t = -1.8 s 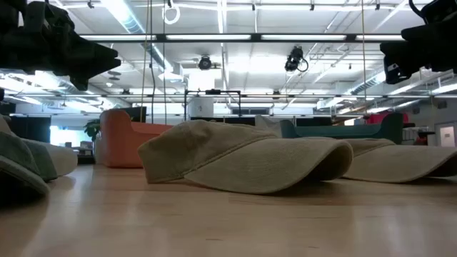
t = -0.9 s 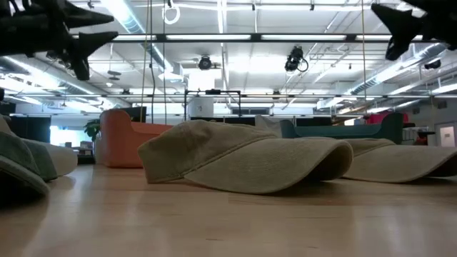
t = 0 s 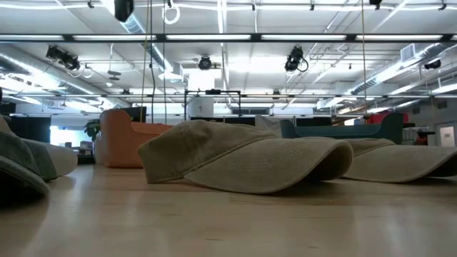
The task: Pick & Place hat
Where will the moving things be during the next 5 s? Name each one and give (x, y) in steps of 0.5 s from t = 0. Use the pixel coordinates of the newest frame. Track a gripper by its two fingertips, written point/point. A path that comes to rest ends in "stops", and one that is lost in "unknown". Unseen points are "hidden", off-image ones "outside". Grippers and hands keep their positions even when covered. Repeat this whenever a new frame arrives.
tan baseball cap: (244, 157) (244, 157) (244, 157) (245, 158) (248, 145) (218, 77) (185, 77) (163, 105) (151, 122) stops
robot's left gripper: outside (207, 45)/(213, 29) (207, 115)/(224, 97) (203, 153)/(220, 140) (231, 114)/(232, 113) (221, 43)/(221, 43) (184, 51)/(184, 51) (160, 91)/(160, 91) (163, 104)/(164, 103) (153, 112)/(163, 110) (170, 79)/(174, 78)
robot's right gripper: outside outside outside outside outside/(322, 0) outside outside outside outside/(323, 4) stops

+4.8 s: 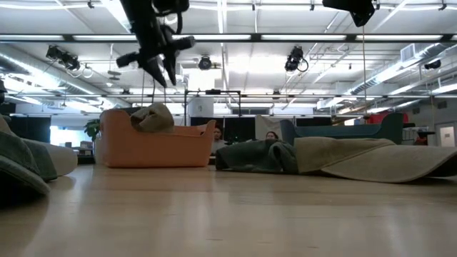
tan baseball cap: (153, 123) (152, 124) (151, 124) (150, 127) (148, 136) stops
tan baseball cap: (16, 150) (16, 150) (16, 150) (16, 150) (16, 150) (16, 150) (16, 150) (38, 131) (95, 84) (143, 53) (155, 87)
green baseball cap: (13, 166) (13, 166) (13, 166) (13, 166) (13, 166) (13, 166) (13, 166) (19, 166) (35, 167) (47, 168) (47, 168)
robot's left gripper: (168, 88)/(176, 86) (170, 95)/(171, 95) (152, 117)/(152, 117) (140, 118)/(140, 118) (144, 74)/(145, 74) (47, 41)/(74, 37) outside/(4, 96) outside/(10, 161) (96, 82)/(98, 81) (179, 44)/(180, 43) (171, 88)/(172, 88)

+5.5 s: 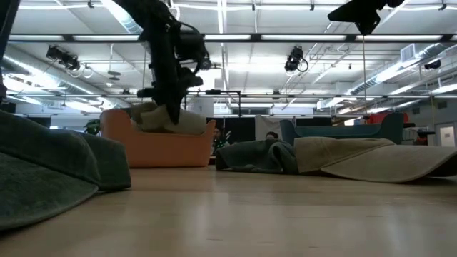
tan baseball cap: (168, 121) (160, 133) (161, 129) stops
tan baseball cap: (375, 159) (375, 159) (375, 159) (375, 159) (375, 160) (375, 161) (381, 142) (363, 113) (339, 87) (317, 76) (286, 80)
robot's left gripper: (175, 124)/(176, 123) (166, 140)/(173, 140) (170, 100)/(181, 98) (200, 37)/(210, 28) (197, 9)/outside (198, 6)/outside (221, 12)/outside (274, 50)/(279, 39) (296, 41)/(301, 26) (291, 46)/(296, 31) (276, 49)/(277, 48)
robot's right gripper: outside/(329, 19) (338, 1)/(330, 21) outside/(331, 20) (373, 60)/(363, 73) (367, 121)/(357, 124) (363, 160)/(356, 160) (369, 126)/(369, 127) (343, 86)/(343, 87) (324, 53)/(324, 53) (306, 48)/(305, 48) (299, 48)/(296, 51)

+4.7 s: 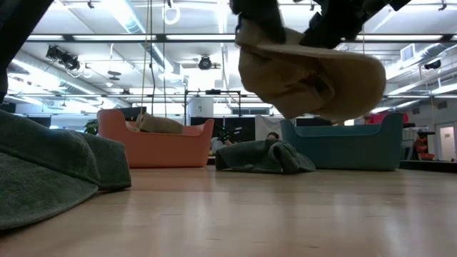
tan baseball cap: (308, 73) (270, 85) (217, 65) (179, 64) (168, 90) (162, 115) (161, 119) stops
robot's left gripper: (279, 50)/(281, 42) (270, 52)/(271, 51) (204, 49)/(205, 48) (192, 48)/(194, 48) (170, 101)/(171, 101) (174, 124)/(179, 125) (174, 87)/(184, 88) (169, 44)/(173, 38) (58, 46)/(44, 33) outside outside
robot's right gripper: (300, 48)/(300, 48) (307, 55)/(300, 63) (320, 51)/(320, 58) (327, 43)/(328, 52) (330, 47)/(330, 55) (330, 47)/(330, 55) (331, 46)/(331, 55) (374, 26)/(354, 46) (432, 32)/(396, 61) (426, 43)/(395, 74) (378, 1)/(353, 39)

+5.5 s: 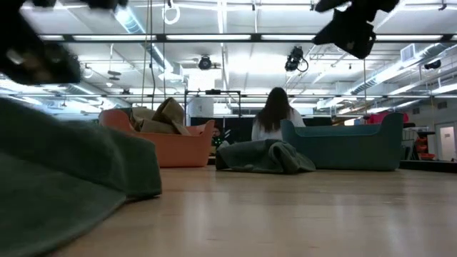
green baseball cap: (59, 174) (160, 67) (238, 51) (282, 55) (288, 59) (295, 70) (324, 76) (344, 89) (338, 117) (330, 133) (329, 136)
robot's left gripper: outside outside (230, 39)/(229, 39) (262, 39)/(262, 39) (275, 31)/(275, 31) (276, 34)/(276, 33) (264, 22)/(273, 14) (263, 13)/(272, 4) (263, 14)/(273, 6) (263, 15)/(273, 6) (260, 22)/(269, 14)
robot's right gripper: (317, 14)/(314, 44) outside/(293, 21) outside/(274, 0) (291, 14)/(280, 35) (294, 36)/(285, 52) (295, 53)/(294, 56) (307, 70)/(307, 70) (342, 90)/(343, 90) (321, 117)/(322, 117) (311, 142)/(316, 141) (309, 122)/(320, 121)

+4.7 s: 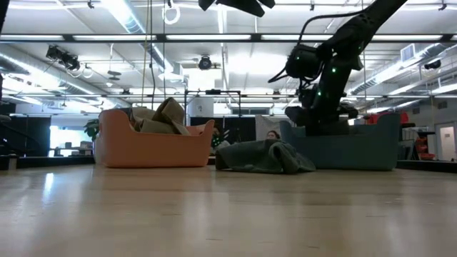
green baseball cap: (264, 157) (264, 157) (264, 157) (264, 157) (261, 158) (298, 114) (335, 90) (355, 93) (359, 109) (353, 119) (349, 122)
robot's left gripper: (263, 15)/(272, 6) (250, 37)/(259, 30) (254, 30)/(264, 22) (255, 7)/outside (255, 7)/outside (255, 5)/outside outside outside (257, 0)/outside stops
robot's right gripper: (307, 141)/(316, 140) (304, 101)/(314, 105) (278, 91)/(285, 98) (267, 137)/(276, 136) (275, 151)/(278, 151) (278, 106)/(278, 106) (327, 71)/(327, 71) (346, 76)/(346, 76) (346, 95)/(346, 95) (340, 109)/(339, 108) (337, 113)/(334, 111)

